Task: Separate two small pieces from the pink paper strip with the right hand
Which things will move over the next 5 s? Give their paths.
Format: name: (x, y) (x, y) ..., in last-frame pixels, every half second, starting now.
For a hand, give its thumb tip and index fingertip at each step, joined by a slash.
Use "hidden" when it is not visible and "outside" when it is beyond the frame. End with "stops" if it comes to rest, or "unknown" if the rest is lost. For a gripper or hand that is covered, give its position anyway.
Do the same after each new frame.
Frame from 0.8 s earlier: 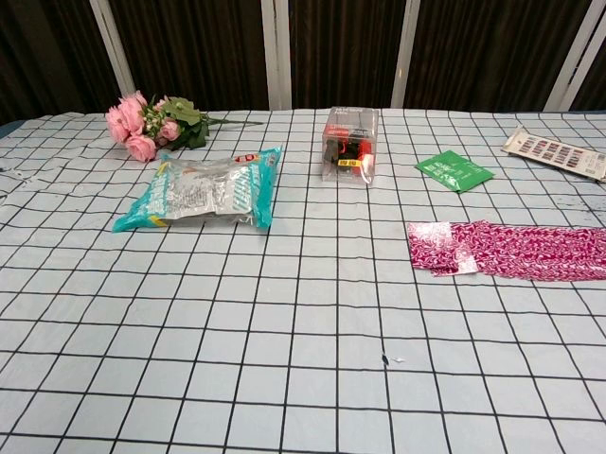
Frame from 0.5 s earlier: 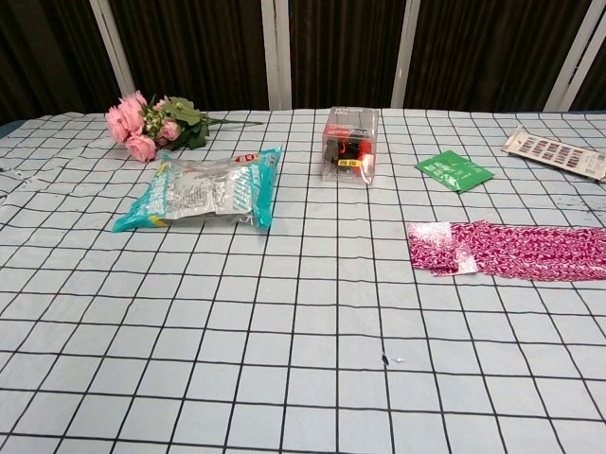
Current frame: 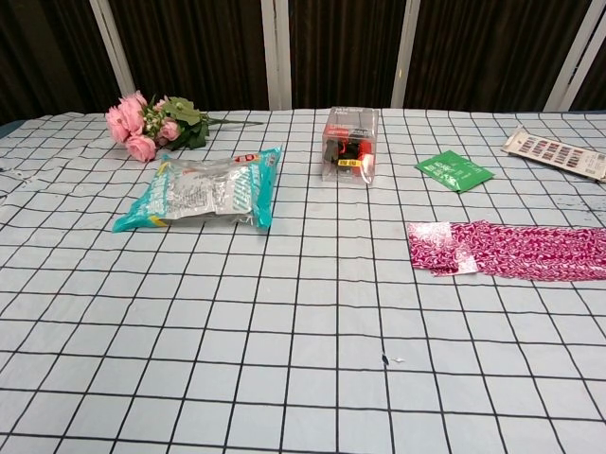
pink patterned paper card: (431, 245) (431, 245) (431, 245) (431, 245) (431, 245) (426, 246) (401, 251) (375, 256) (367, 257) stops
right hand: outside outside (604, 270)/(518, 215) (558, 283)/(460, 232) (533, 290)/(432, 243) (521, 293)/(423, 247) (491, 299)/(397, 252) (465, 295)/(375, 247) (496, 258)/(408, 213) (540, 270)/(446, 225) (546, 285)/(451, 240)

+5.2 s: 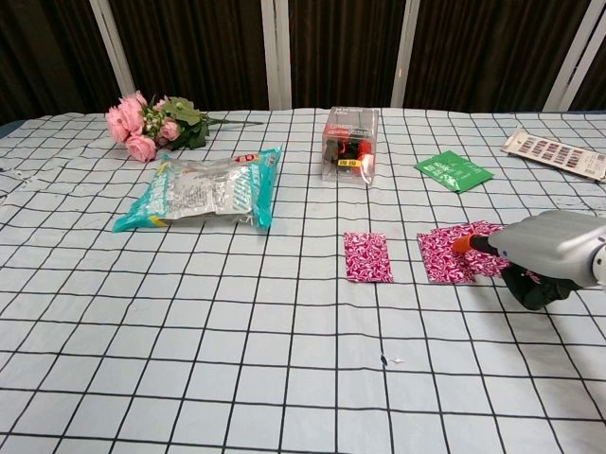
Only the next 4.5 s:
pink patterned paper card: (445, 257) (442, 269) (442, 277) (442, 277) (441, 276) (451, 296) (478, 326) stops
right hand: (549, 291)/(453, 246) (557, 305)/(454, 255) (580, 348)/(454, 286) (563, 329)/(440, 265) (549, 331)/(437, 274) (573, 361)/(446, 294) (604, 402)/(472, 324) (597, 315)/(484, 239) (604, 161)/(600, 104) outside

